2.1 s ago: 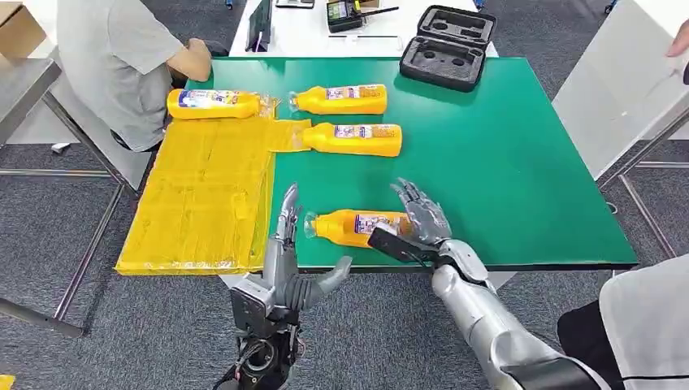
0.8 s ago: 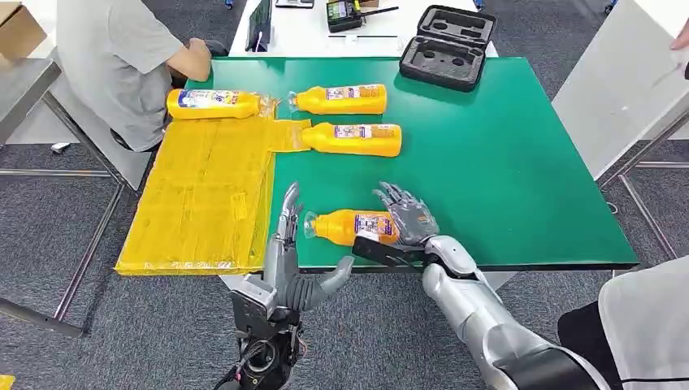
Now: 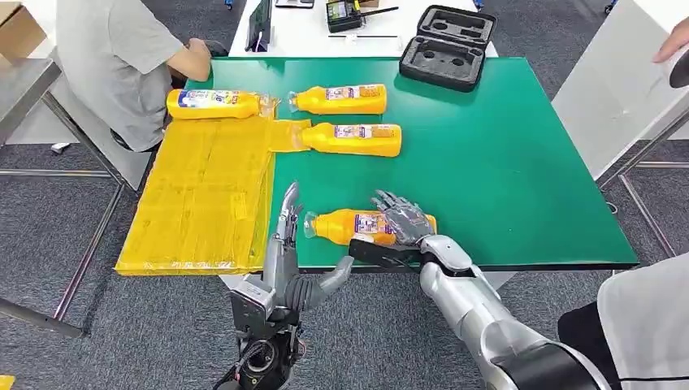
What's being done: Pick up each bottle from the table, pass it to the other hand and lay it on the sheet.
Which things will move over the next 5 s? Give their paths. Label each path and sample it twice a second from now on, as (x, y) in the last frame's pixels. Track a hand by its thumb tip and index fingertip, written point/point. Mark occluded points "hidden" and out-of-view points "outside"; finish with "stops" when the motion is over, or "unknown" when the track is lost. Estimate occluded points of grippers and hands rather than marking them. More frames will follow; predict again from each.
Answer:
orange detergent bottle: (375, 228) (375, 228) (375, 228) (375, 228) (376, 226) (378, 224) (376, 215) (374, 200) (377, 194) (343, 224) (326, 237)
white handheld controller: (684, 68) (673, 70) (663, 72) (659, 71) (657, 73) (665, 56) (677, 30) hidden hidden hidden hidden
left robot hand: (350, 259)/(295, 184) (349, 259)/(295, 184) (349, 259)/(295, 184) (348, 259)/(295, 184) (351, 260)/(298, 184) (352, 261)/(300, 185) (350, 261)/(298, 185) (345, 257)/(293, 184) (339, 252)/(286, 182) (334, 243)/(287, 190) (336, 242)/(290, 204)
right robot hand: (371, 246)/(372, 199) (373, 246)/(375, 198) (374, 247)/(378, 196) (375, 246)/(378, 197) (375, 243)/(379, 203) (375, 240)/(382, 205) (377, 232)/(385, 196) (378, 218)/(387, 182) (377, 211)/(390, 178) (349, 246)/(358, 205) (336, 262)/(340, 217)
operator's right hand: (687, 78)/(655, 60) (677, 82)/(640, 68) (666, 87)/(626, 74) (661, 88)/(622, 73) (658, 89)/(624, 76) (668, 73)/(637, 61) (686, 47)/(653, 37) outside outside outside outside

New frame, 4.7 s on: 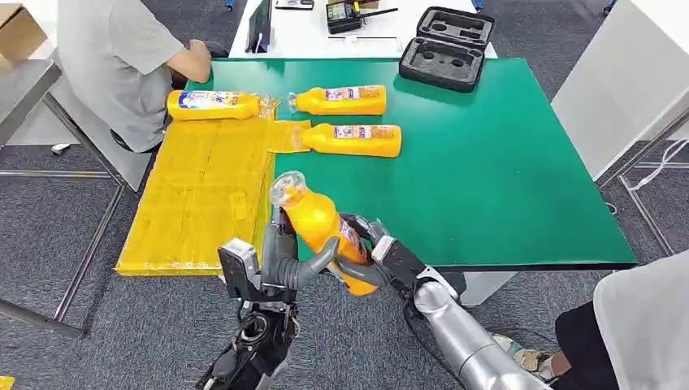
orange detergent bottle: (328, 236) (324, 237) (327, 232) (331, 227) (325, 224) (325, 229) (333, 241) (335, 236) (337, 231) (336, 225) (332, 221)
left robot hand: (335, 240)/(285, 197) (337, 243)/(293, 209) (339, 246)/(298, 210) (342, 248)/(304, 211) (342, 250)/(306, 211) (340, 251)/(304, 212) (336, 249)/(303, 193) (338, 249)/(306, 197) stops
right robot hand: (337, 260)/(343, 217) (335, 263)/(338, 217) (339, 258)/(341, 211) (344, 254)/(345, 205) (342, 254)/(338, 201) (340, 257)/(339, 207) (341, 264)/(349, 221) (344, 259)/(352, 216) (346, 255)/(355, 211) (346, 250)/(356, 206) (342, 246)/(352, 201)

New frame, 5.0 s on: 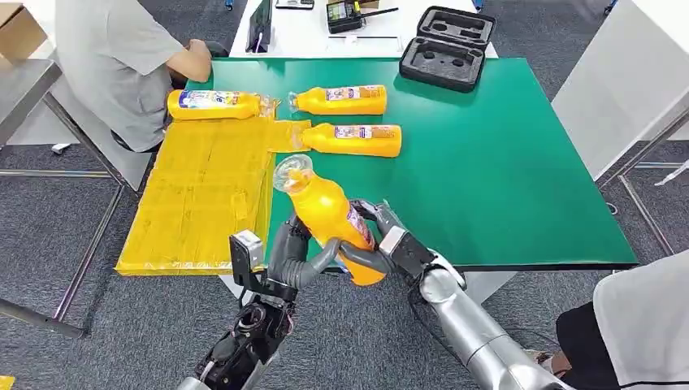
orange detergent bottle: (332, 221) (325, 220) (318, 220) (271, 196) (237, 170) (247, 183) (226, 183) (214, 191) (212, 199) (219, 205) (223, 210)
white handheld controller: hidden hidden hidden hidden hidden (653, 216) (557, 260) (530, 252) (508, 250) (494, 257) (489, 256)
left robot hand: (336, 241)/(309, 199) (328, 240)/(300, 199) (321, 239)/(291, 198) (280, 213)/(239, 186) (254, 195)/(209, 165) (260, 202)/(242, 161) (241, 201)/(225, 162) (241, 212)/(222, 169) (243, 226)/(227, 176) (248, 234)/(239, 183) (249, 237)/(243, 189)
right robot hand: (342, 246)/(352, 201) (338, 248)/(342, 198) (334, 251)/(333, 194) (360, 243)/(344, 201) (372, 246)/(361, 204) (375, 250)/(360, 207) (370, 251)/(354, 209) (367, 250)/(350, 208) (364, 247)/(345, 205) stops
operator's right hand: outside outside outside outside outside (642, 175)/(613, 187) (534, 207)/(505, 221) (514, 196)/(487, 212) (497, 193)/(472, 211) (485, 203)/(459, 220) (481, 203)/(456, 220)

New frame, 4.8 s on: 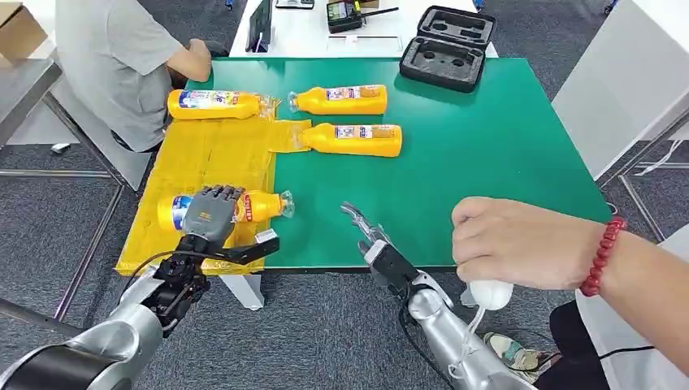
orange detergent bottle: (222, 210) (224, 209) (225, 208) (225, 208) (225, 208) (225, 208) (225, 208) (225, 208) (225, 208) (222, 201) (210, 145)
orange detergent bottle: (350, 139) (350, 139) (350, 139) (350, 140) (353, 144) (355, 149) (374, 174) (385, 206) (377, 223) stops
left robot hand: (250, 237)/(242, 190) (249, 236)/(245, 188) (248, 235)/(246, 184) (254, 228)/(242, 174) (273, 215)/(239, 170) (291, 201)/(237, 166) (294, 212)/(240, 159) (299, 221)/(245, 152) (307, 224)/(252, 152) (301, 226)/(243, 156) (297, 226)/(239, 156)
right robot hand: (361, 246)/(342, 205) (363, 244)/(344, 204) (365, 243)/(345, 203) (372, 240)/(356, 199) (404, 236)/(402, 189) (435, 232)/(449, 179) (459, 238)/(479, 187) (476, 242)/(501, 195) (470, 252)/(486, 190) (447, 234)/(462, 172) (427, 220)/(437, 166)
seated person's right hand: (192, 43)/(202, 43) (192, 43)/(202, 43) (192, 43)/(202, 43) (203, 51)/(213, 53) (260, 91)/(263, 102) (317, 130)/(313, 151) (333, 157)/(330, 178) (342, 189)/(338, 211) (323, 184)/(323, 208) (249, 185)/(243, 208) (215, 119)/(216, 136)
seated person's left hand: outside outside outside outside outside (198, 79)/(216, 79) (196, 80)/(216, 82) (194, 82)/(215, 84) (189, 84)/(211, 86) (183, 86)/(209, 87) (166, 75)/(181, 75)
operator's right hand: (479, 206)/(454, 223) (485, 199)/(460, 215) (529, 186)/(505, 203) (687, 156)/(670, 185) outside outside outside outside outside outside outside

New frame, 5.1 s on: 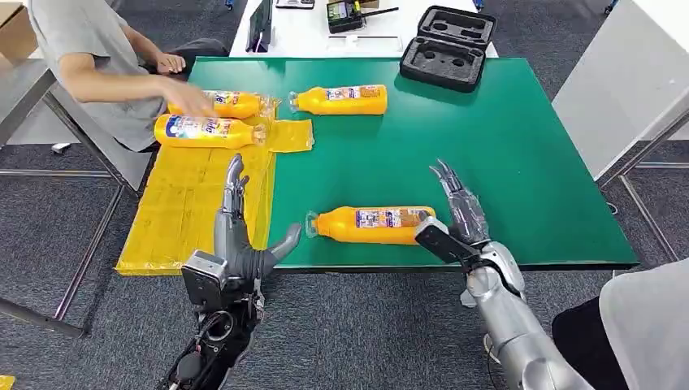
white handheld controller: hidden hidden hidden hidden hidden hidden hidden hidden (677, 51) (669, 56) (660, 57)
right robot hand: (423, 219)/(433, 166) (417, 219)/(424, 165) (410, 220)/(412, 170) (404, 223)/(403, 177) (401, 227)/(401, 183) (399, 235)/(399, 183) (399, 237)/(396, 185) (399, 234)/(394, 188) (397, 233)/(394, 191) (394, 239)/(391, 196) (391, 243)/(384, 194)
seated person's right hand: (212, 102)/(215, 117) (194, 54)/(205, 60) (187, 40)/(199, 42) (188, 42)/(199, 43) (215, 24)/(228, 27) (232, 29)/(247, 32) (230, 25)/(244, 28) (231, 26)/(245, 30) (232, 25)/(247, 29) (231, 24)/(246, 29) (230, 25)/(246, 35)
operator's right hand: outside outside outside outside outside outside outside outside (687, 65)/(647, 56) (684, 75)/(633, 65) (674, 81)/(619, 68)

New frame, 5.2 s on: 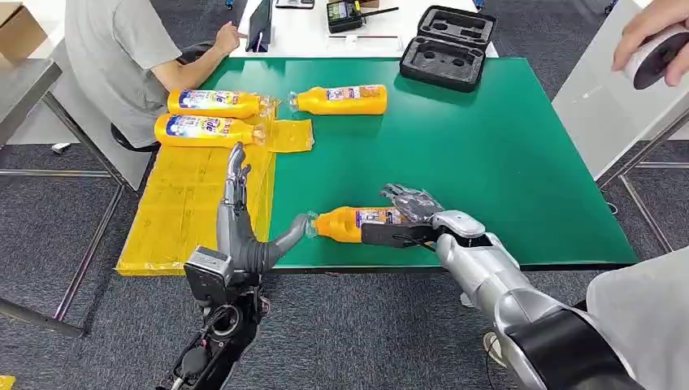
orange detergent bottle: (375, 225) (375, 225) (375, 225) (375, 222) (374, 218) (372, 213) (369, 184) (366, 166) (315, 182) stops
white handheld controller: (656, 57) (633, 73) (622, 81) (617, 82) (628, 63) (638, 44) hidden hidden hidden hidden hidden
left robot hand: (303, 217)/(240, 144) (304, 218)/(240, 145) (304, 219)/(241, 148) (307, 222)/(244, 149) (307, 221)/(244, 149) (307, 221)/(244, 149) (303, 218)/(240, 149) (295, 212)/(238, 151) (298, 218)/(255, 163) (299, 220)/(257, 166) (300, 221)/(258, 168)
right robot hand: (391, 243)/(381, 192) (392, 247)/(381, 191) (390, 247)/(386, 195) (388, 246)/(390, 198) (390, 243)/(395, 199) (393, 240)/(399, 200) (391, 222)/(397, 178) (371, 215)/(396, 172) (332, 244)/(350, 190) (326, 244)/(345, 189) (334, 240)/(349, 185)
operator's right hand: (670, 83)/(615, 69) (644, 98)/(595, 85) (631, 103)/(587, 92) (625, 104)/(582, 93) (637, 83)/(594, 75) (649, 62)/(607, 56) (683, 52)/(658, 51) outside outside outside outside

